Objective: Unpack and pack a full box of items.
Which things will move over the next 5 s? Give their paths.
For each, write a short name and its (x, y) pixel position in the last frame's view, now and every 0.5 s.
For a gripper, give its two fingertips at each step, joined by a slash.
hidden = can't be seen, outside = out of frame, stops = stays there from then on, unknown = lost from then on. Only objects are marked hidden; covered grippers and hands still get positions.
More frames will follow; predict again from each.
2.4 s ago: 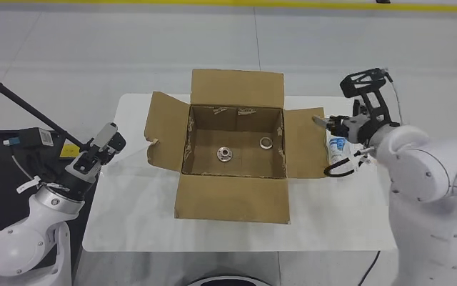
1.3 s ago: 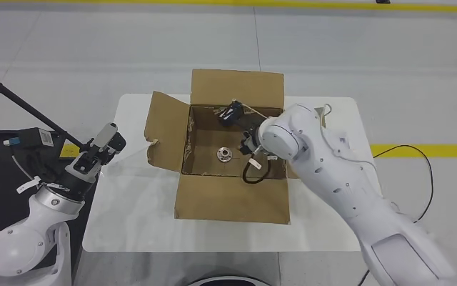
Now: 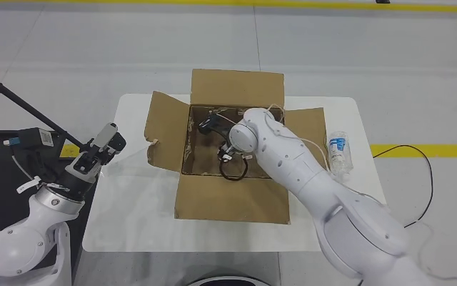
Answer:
metal flange disc: (224, 154) (224, 154) (224, 154) (224, 154) (222, 150) (221, 146) (232, 147) (280, 152) (341, 167) (352, 188) (355, 187)
robot's right gripper: (216, 157)/(228, 146) (216, 157)/(228, 145) (214, 156)/(228, 143) (215, 159)/(228, 147) (219, 153)/(224, 149) (217, 145)/(221, 141) (225, 151)/(229, 145) (280, 147)/(287, 142) (338, 164)/(347, 163) (349, 183)/(356, 185) (356, 183)/(363, 186)

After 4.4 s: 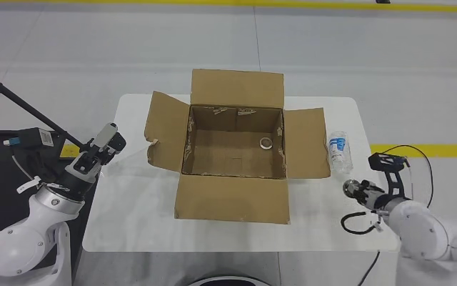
robot's left gripper: (115, 135)/(111, 126) (115, 135)/(111, 126) (115, 135)/(111, 126) (115, 135)/(111, 126) (115, 134)/(111, 126) (124, 123)/(157, 127) (151, 119)/(193, 129) (170, 122)/(214, 133) (220, 119)/(267, 127) (224, 123)/(269, 131) (229, 131)/(272, 138)
robot's right gripper: (349, 184)/(357, 186) (355, 183)/(362, 186) (354, 183)/(361, 186) (347, 180)/(364, 188) (347, 163)/(387, 179) (336, 155)/(382, 156) (336, 158)/(381, 152) stops

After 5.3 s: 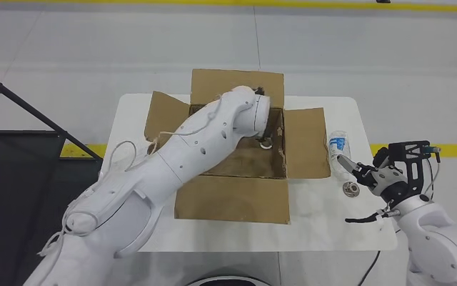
robot's left gripper: (232, 133)/(273, 139) (234, 139)/(269, 142) (241, 136)/(269, 137) (244, 134)/(273, 135) (247, 125)/(282, 124) (247, 122)/(274, 120) (237, 133)/(268, 132) (246, 137)/(267, 138) (248, 140)/(270, 141) stops

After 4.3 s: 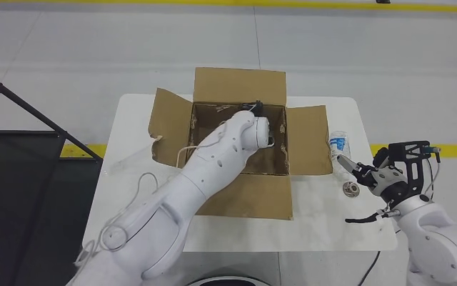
robot's left gripper: (249, 142)/(269, 142) (251, 144)/(271, 143) (255, 132)/(276, 130) (245, 126)/(267, 121) (201, 123)/(221, 115) (144, 136)/(165, 119) (141, 138)/(164, 120) (126, 141)/(137, 118) (125, 144)/(134, 121) stops
robot's right gripper: (336, 158)/(381, 152) (336, 158)/(381, 152) (337, 156)/(388, 146) (318, 145)/(372, 128) (290, 149)/(344, 130) (261, 154)/(311, 133) (257, 157)/(304, 133) (241, 152)/(265, 109) (242, 146)/(262, 107) (243, 153)/(258, 113) (252, 159)/(260, 122)

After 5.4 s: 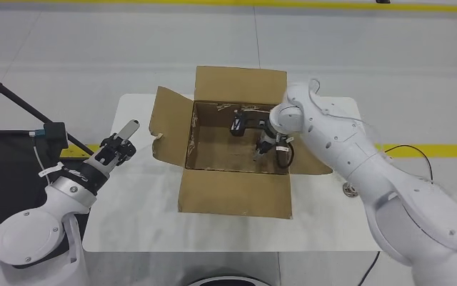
robot's right gripper: (253, 161)/(262, 126) (250, 165)/(261, 131) (249, 163)/(262, 133) (249, 163)/(263, 138) (249, 160)/(265, 135) (248, 159)/(267, 133) (245, 165)/(261, 135) (246, 161)/(264, 132) (245, 165)/(261, 136) (246, 162)/(263, 134) (240, 168)/(253, 136)

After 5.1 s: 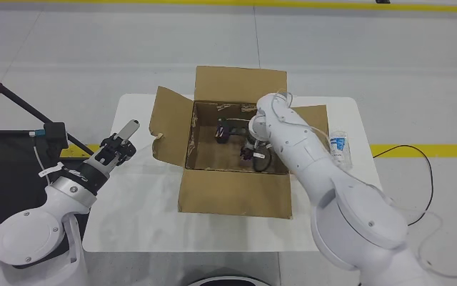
metal ring: hidden hidden hidden hidden hidden (255, 145) (251, 149) (251, 149) (251, 149) (250, 147) (245, 141)
robot's right gripper: (239, 167)/(250, 134) (243, 157)/(260, 130) (244, 158)/(263, 132) (244, 164)/(259, 135) (245, 159)/(260, 135) (246, 156)/(261, 136) (244, 154)/(256, 137) (247, 149)/(258, 137) (249, 151)/(257, 141) (251, 153)/(259, 144) (251, 147)/(252, 146)

